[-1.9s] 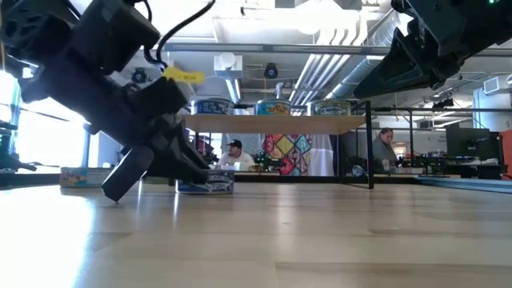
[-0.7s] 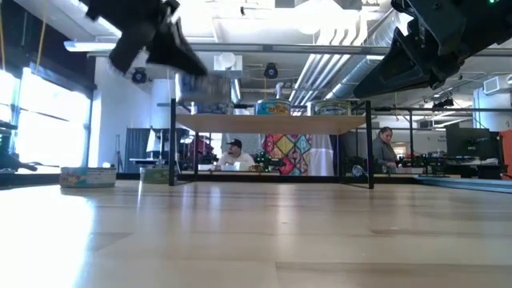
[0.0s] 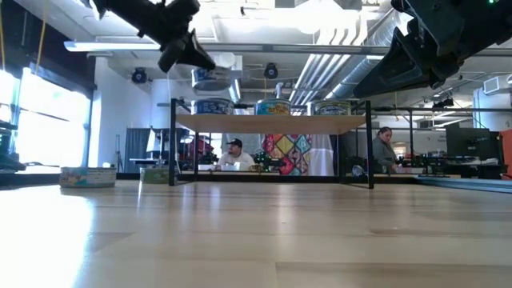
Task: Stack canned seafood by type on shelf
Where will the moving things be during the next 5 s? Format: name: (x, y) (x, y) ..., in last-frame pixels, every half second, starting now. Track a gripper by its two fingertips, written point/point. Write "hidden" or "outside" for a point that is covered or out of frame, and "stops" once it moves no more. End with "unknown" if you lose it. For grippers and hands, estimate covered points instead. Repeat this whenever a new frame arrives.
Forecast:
dark blue tuna can: (211, 79) (212, 93) stops
teal yellowfin tuna can: (88, 177) (88, 177) (88, 177) (88, 177) (88, 177) (88, 177) (88, 177) (88, 177) (90, 177) (116, 179) (177, 182)
robot's left gripper: (214, 66)/(214, 66) (214, 87)/(214, 87) (215, 81)/(215, 82) (206, 75)/(206, 79) (139, 108)/(139, 110) (140, 125)/(140, 127) (132, 144)/(130, 147) (133, 140)/(129, 142) (111, 142)/(111, 142) (115, 165)/(115, 165) (158, 96)/(158, 96)
robot's right gripper: (355, 94)/(355, 94) (354, 94)/(354, 94) (354, 94)/(354, 94) (354, 94)/(354, 94) (354, 93)/(354, 93) (349, 96)/(349, 97) (346, 98)/(347, 98) (343, 100)/(343, 100) (337, 101)/(337, 101) stops

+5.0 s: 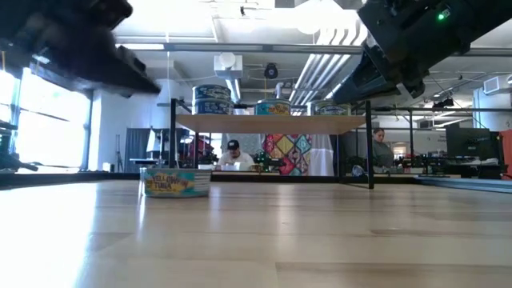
teal yellowfin tuna can: (177, 182) (177, 182) (176, 182) (204, 164) (236, 135) (280, 85) (285, 124) (285, 171) (286, 181) (287, 181) (297, 182)
robot's left gripper: (161, 90)/(161, 90) (190, 158)/(182, 166) (183, 171)/(176, 185) (188, 182)/(187, 183) (231, 118)/(231, 118) (286, 56)/(286, 56) (272, 73)/(272, 73) (272, 78)/(272, 78) (277, 118)/(277, 118) (277, 168)/(277, 168) (293, 160)/(293, 160)
robot's right gripper: (335, 101)/(335, 101) (298, 123)/(298, 123) (299, 129)/(299, 129) (297, 101)/(297, 101) (326, 45)/(326, 45) (344, 65)/(344, 65) (346, 66)/(346, 66) (348, 69)/(348, 69) (352, 130)/(352, 130) (340, 154)/(343, 153) (341, 150)/(344, 150)

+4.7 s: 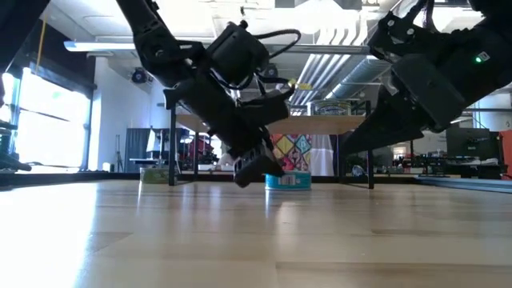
teal yellowfin tuna can: (288, 181) (302, 183) (317, 186) (331, 189) (344, 192) (346, 187) (321, 165) (283, 160) (254, 160) (229, 159) (221, 159)
robot's left gripper: (281, 172)/(281, 172) (293, 150)/(293, 150) (292, 169)/(292, 169) (327, 123)/(327, 123) (317, 95)/(317, 95) (327, 170)/(327, 170) (321, 184)/(321, 184) (293, 200)/(293, 200) (267, 191)/(267, 191) (213, 172)/(213, 172) (173, 115)/(173, 115)
robot's right gripper: (341, 151)/(344, 150) (341, 150)/(344, 150) (341, 150)/(344, 150) (360, 117)/(360, 117) (394, 134)/(364, 127) (372, 192)/(350, 171) (322, 128)/(319, 113) (314, 132)/(316, 118) (309, 157)/(309, 148) (333, 142)/(325, 141) (302, 118)/(294, 127)

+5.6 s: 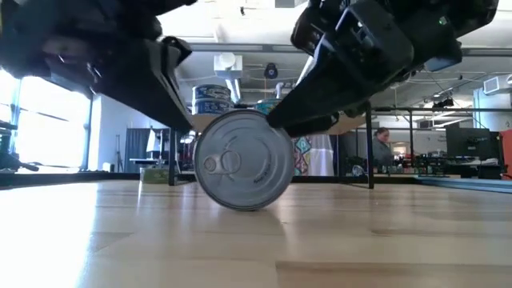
teal yellowfin tuna can: (244, 160) (255, 160) (241, 174) (227, 188) (240, 190) (248, 186) (231, 172) (251, 145) (275, 101) (277, 92) (274, 90)
robot's left gripper: (193, 128)/(193, 128) (216, 87)/(216, 87) (225, 91)/(209, 108) (200, 125)/(160, 143) (218, 187)/(194, 203) (210, 194)/(210, 195) (211, 151)/(211, 151) (234, 133)/(234, 133) (263, 88)/(263, 88) (276, 70)/(276, 70) (272, 74)/(272, 74)
robot's right gripper: (271, 122)/(266, 140) (266, 129)/(262, 140) (263, 149)/(264, 153) (252, 136)/(252, 136) (309, 58)/(309, 58) (368, 24)/(368, 24) (370, 39)/(370, 39) (370, 44)/(370, 44) stops

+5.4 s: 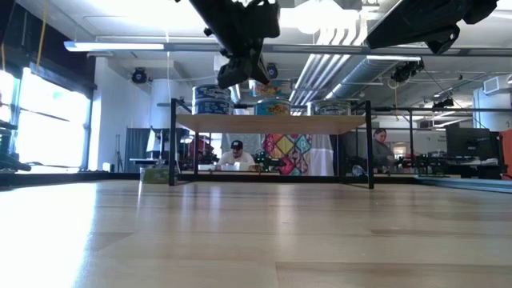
green albacore tuna can: (158, 175) (158, 175) (158, 175) (158, 175) (158, 175) (158, 175) (158, 175) (158, 175) (158, 175) (151, 176) (141, 176)
robot's left gripper: (266, 80)/(266, 80) (269, 79)/(269, 79) (269, 86)/(269, 86) (272, 86)/(272, 86) (274, 77)/(273, 83) (241, 30)/(241, 33) (138, 89)/(137, 90) (130, 138)/(136, 141) (132, 146)/(145, 151) (138, 157)/(147, 159) (145, 169)/(147, 169)
robot's right gripper: (369, 44)/(369, 44) (369, 44)/(369, 44) (369, 44)/(369, 44) (369, 44)/(369, 44) (369, 44)/(369, 44) (370, 47)/(370, 47) (361, 54)/(361, 54) (352, 55)/(352, 55) (354, 59)/(354, 59) stops

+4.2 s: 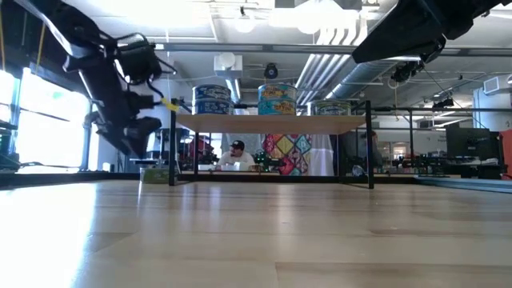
green albacore tuna can: (158, 175) (147, 176) (137, 176) (134, 177) (164, 180) (206, 184) (214, 184) (253, 187) (284, 189) stops
robot's left gripper: (129, 153)/(141, 157) (144, 157)/(150, 157) (147, 172)/(148, 173) (107, 170)/(107, 170) (149, 169)/(149, 169) (190, 154)/(190, 154) (168, 192)/(168, 192) (224, 177)/(224, 177) (238, 170)/(238, 170) (241, 197)/(241, 197) (255, 199)/(255, 199)
robot's right gripper: (354, 59)/(354, 59) (354, 59)/(354, 59) (354, 59)/(354, 59) (354, 59)/(354, 59) (353, 58)/(353, 58) (331, 74)/(331, 74) (255, 171)/(255, 171) (266, 175)/(266, 175) (348, 125)/(348, 125) (306, 172)/(288, 162) (302, 209)/(300, 207)

